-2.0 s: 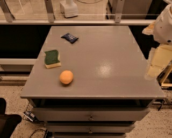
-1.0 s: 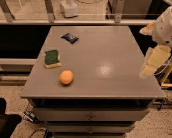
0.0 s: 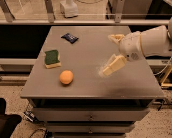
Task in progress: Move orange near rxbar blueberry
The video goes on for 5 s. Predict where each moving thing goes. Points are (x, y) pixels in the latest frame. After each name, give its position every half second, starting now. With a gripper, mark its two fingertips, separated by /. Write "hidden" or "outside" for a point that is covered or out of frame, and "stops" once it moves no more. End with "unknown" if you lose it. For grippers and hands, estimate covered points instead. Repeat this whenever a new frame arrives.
robot gripper: (101, 74)/(109, 37) (94, 75)/(104, 38) (87, 75)/(99, 40) (80, 77)/(92, 42) (71, 82)/(83, 47) (70, 86)/(82, 51) (69, 89)/(80, 56) (64, 91)/(75, 58) (60, 91)/(69, 63) (59, 84)/(65, 68) (59, 82)/(63, 70)

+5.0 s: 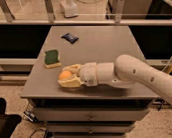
orange: (66, 77) (66, 76) (68, 73) (71, 59) (70, 47) (71, 44) (74, 41) (78, 39) (80, 39) (83, 39) (85, 39)
robot gripper: (59, 82)/(63, 70) (59, 81)/(63, 69) (61, 77)/(64, 65) (64, 62)/(67, 52) (64, 50)/(67, 40) (65, 46)/(68, 38) (69, 44)/(72, 35) (73, 42)/(76, 34) (76, 42)/(78, 34) (78, 42)/(81, 34) (81, 42)/(83, 35)

